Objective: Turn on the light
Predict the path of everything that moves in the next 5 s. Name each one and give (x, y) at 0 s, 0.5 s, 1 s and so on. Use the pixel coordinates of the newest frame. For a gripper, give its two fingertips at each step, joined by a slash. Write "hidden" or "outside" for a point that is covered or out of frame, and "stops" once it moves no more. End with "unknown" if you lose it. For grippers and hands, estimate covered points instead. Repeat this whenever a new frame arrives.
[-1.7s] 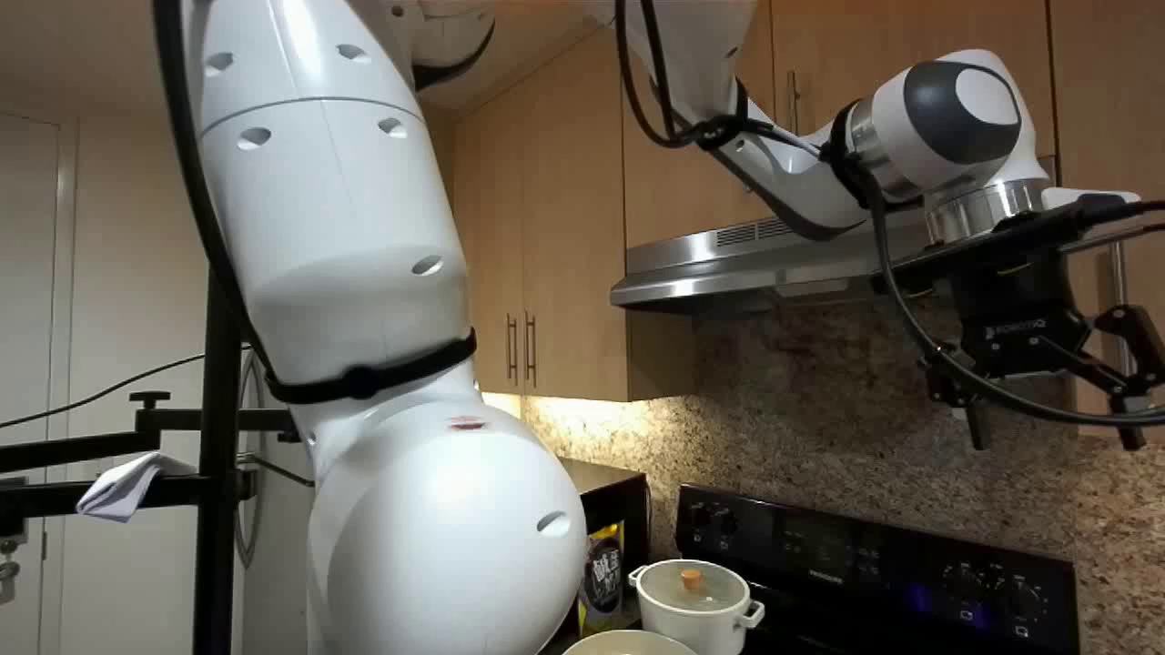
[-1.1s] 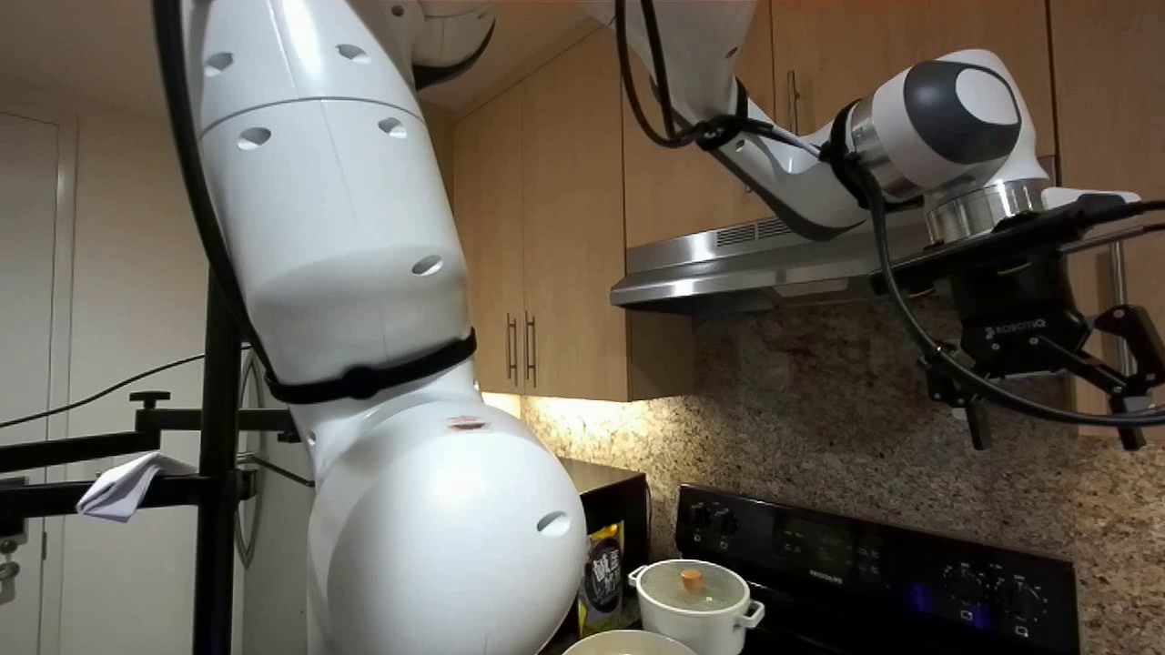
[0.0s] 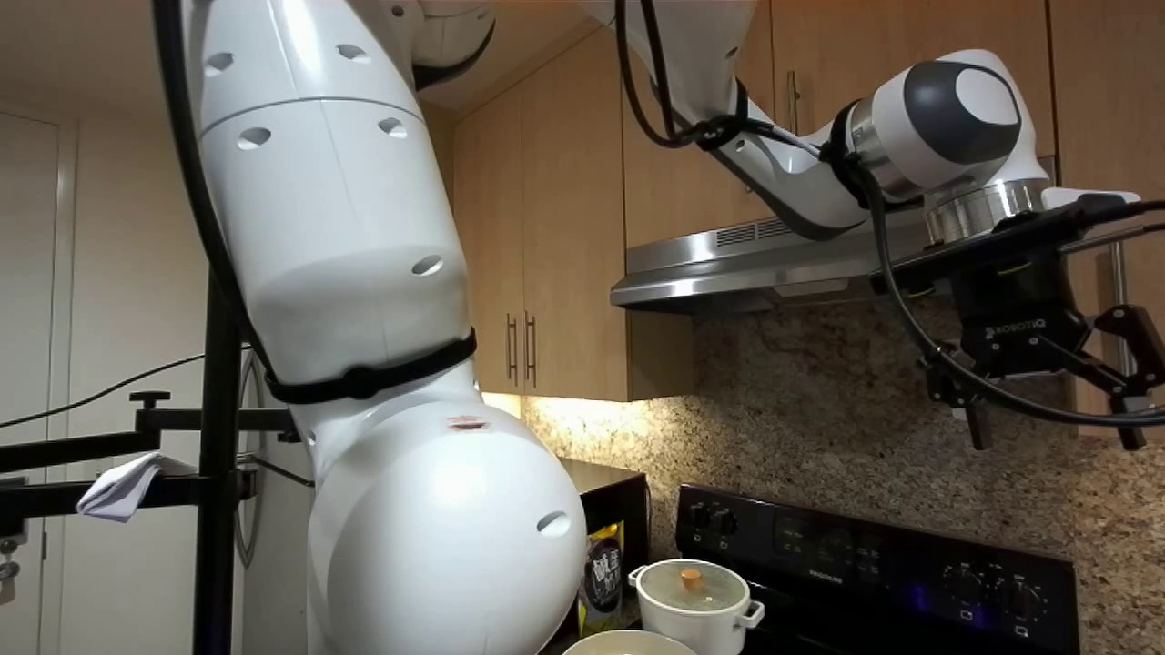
gripper: (1132, 449)/(993, 450) (1132, 449)/(993, 450) (1132, 449)/(993, 450) (1132, 449)/(993, 450) (1132, 449)/(993, 450) (1132, 449)/(993, 450) (1132, 449)/(993, 450) (1132, 449)/(993, 450) (1132, 449)/(993, 450) (1131, 448)/(993, 450) (1125, 400)/(995, 409)

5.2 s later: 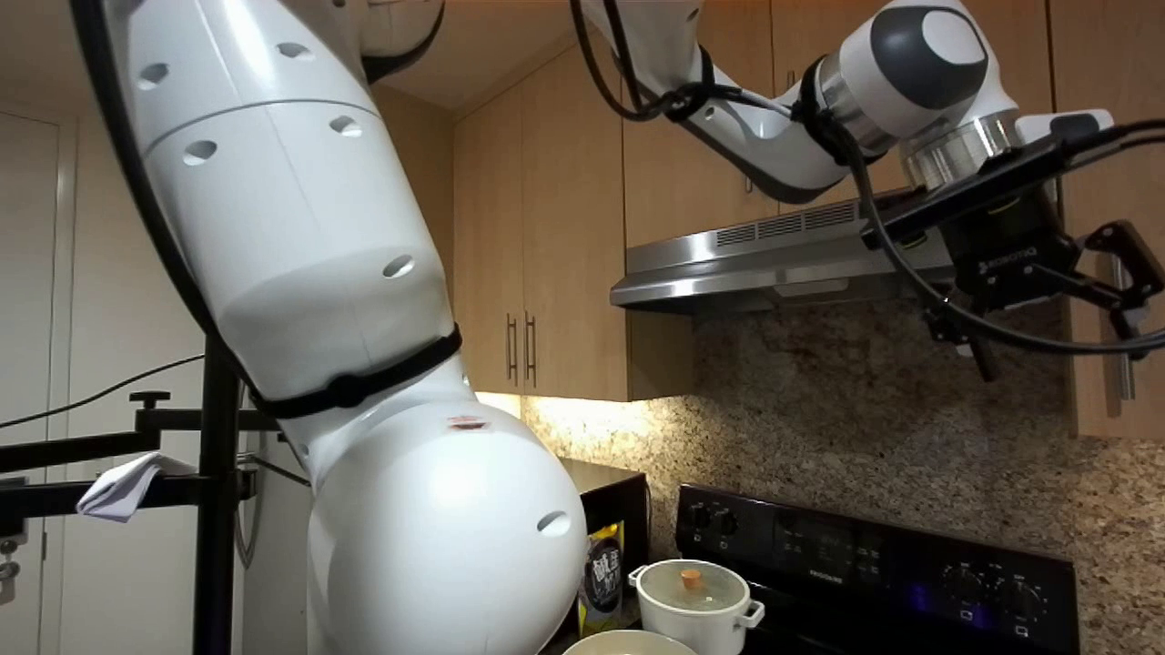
gripper: (1136, 358)/(1002, 379) outside/(1051, 285) (1096, 173)/(983, 236) (906, 172)/(841, 219) (888, 176)/(826, 219) (900, 167)/(834, 210) (891, 166)/(826, 197) (888, 179)/(827, 202) (889, 178)/(828, 201) (885, 182)/(826, 205) (867, 193)/(812, 213)

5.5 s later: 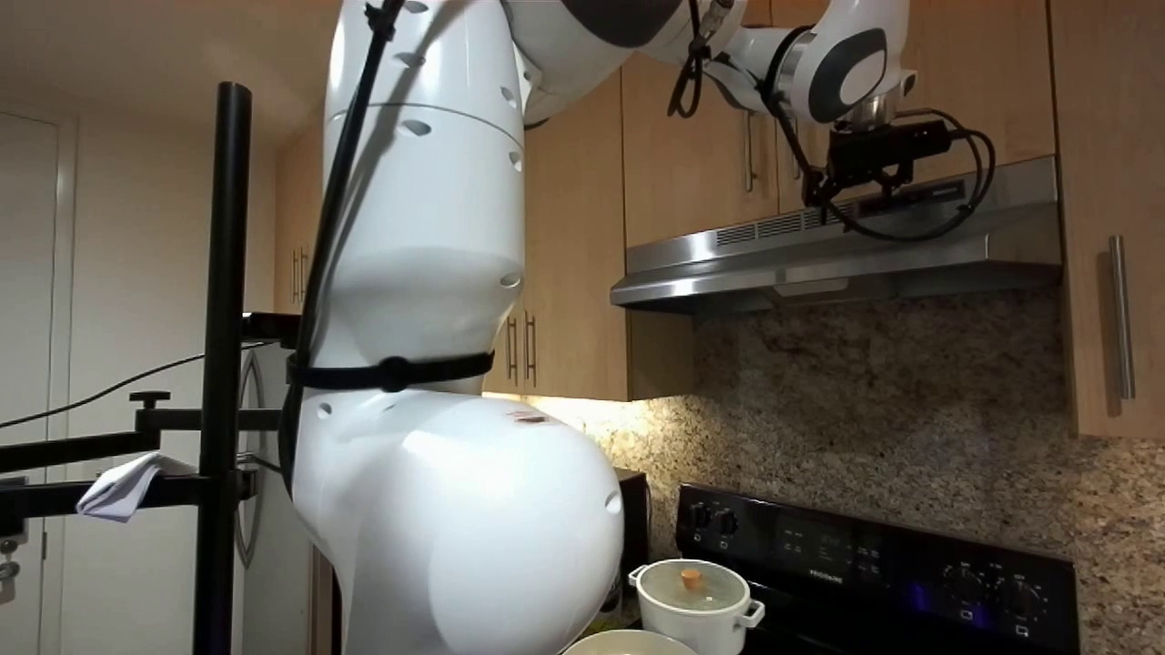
gripper: (883, 209)/(825, 221) (906, 196)/(845, 208) (897, 205)/(838, 214) (897, 209)/(839, 217) (898, 213)/(839, 221) (897, 207)/(836, 216) (901, 201)/(840, 213) (898, 194)/(838, 209) (910, 199)/(850, 214) stops

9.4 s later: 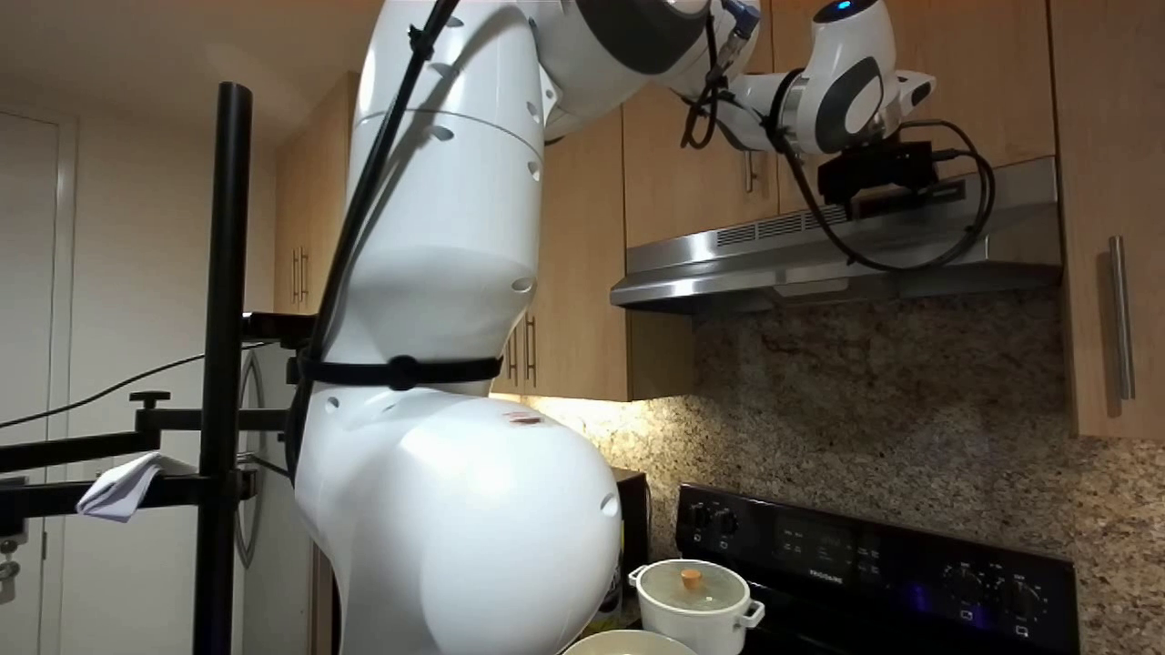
gripper: (912, 205)/(852, 215) (912, 205)/(852, 215) (912, 206)/(851, 216) (911, 206)/(851, 218) (885, 207)/(828, 220) (861, 209)/(808, 221) (861, 195)/(807, 209) (855, 210)/(800, 224) (851, 202)/(794, 221) (825, 232)/(766, 250) (800, 302)/(739, 306)

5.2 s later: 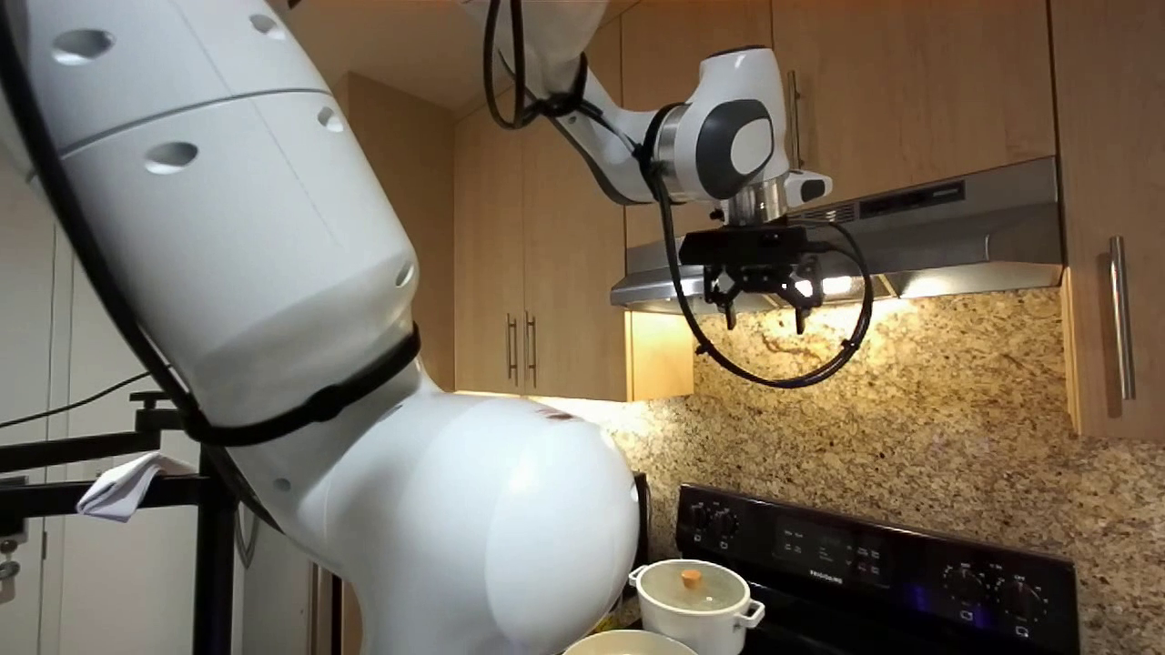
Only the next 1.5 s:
gripper: (798, 330)/(735, 326) (789, 375)/(724, 356) stops

